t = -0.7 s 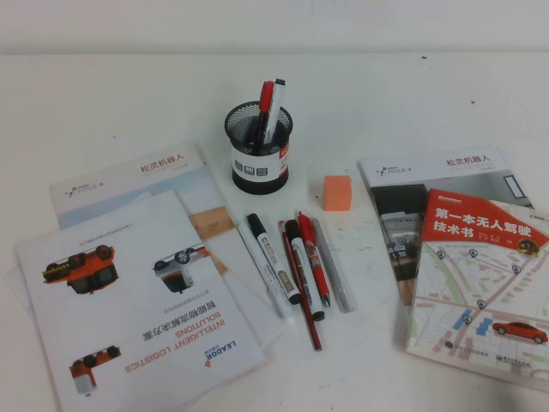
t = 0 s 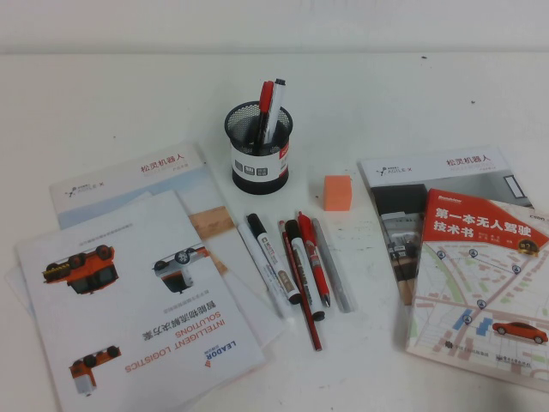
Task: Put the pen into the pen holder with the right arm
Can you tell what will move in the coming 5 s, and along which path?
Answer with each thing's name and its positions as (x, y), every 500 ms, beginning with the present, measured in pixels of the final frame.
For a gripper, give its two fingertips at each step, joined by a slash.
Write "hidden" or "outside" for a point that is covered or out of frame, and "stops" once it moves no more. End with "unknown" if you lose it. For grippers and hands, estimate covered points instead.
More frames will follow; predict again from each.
gray translucent pen: (333, 265) (333, 265) (333, 265) (333, 265) (333, 265) (333, 265) (333, 265) (333, 265) (333, 265) (331, 258) (319, 220)
robot's right gripper: outside outside outside outside outside (465, 251)/(465, 251) (340, 248)/(368, 236) (318, 259)/(343, 246) (322, 262)/(341, 252) (323, 261)/(338, 254) (332, 258)/(347, 251)

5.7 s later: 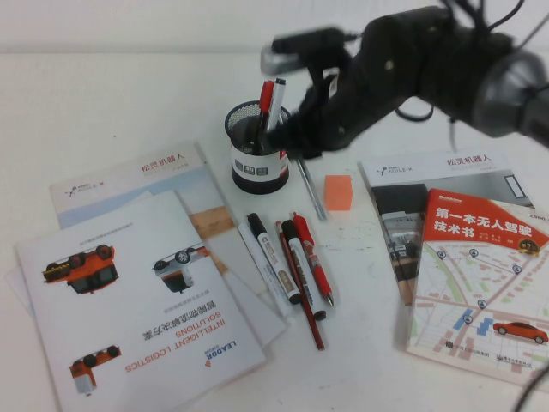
gray translucent pen: (304, 167) (269, 104) (257, 100) (259, 113) stops
robot's right gripper: (290, 146)/(295, 144) (262, 48)/(268, 47) (243, 63)/(249, 61) (244, 59)/(262, 51) (345, 64)/(345, 64) (485, 173)/(486, 173) outside outside outside outside outside

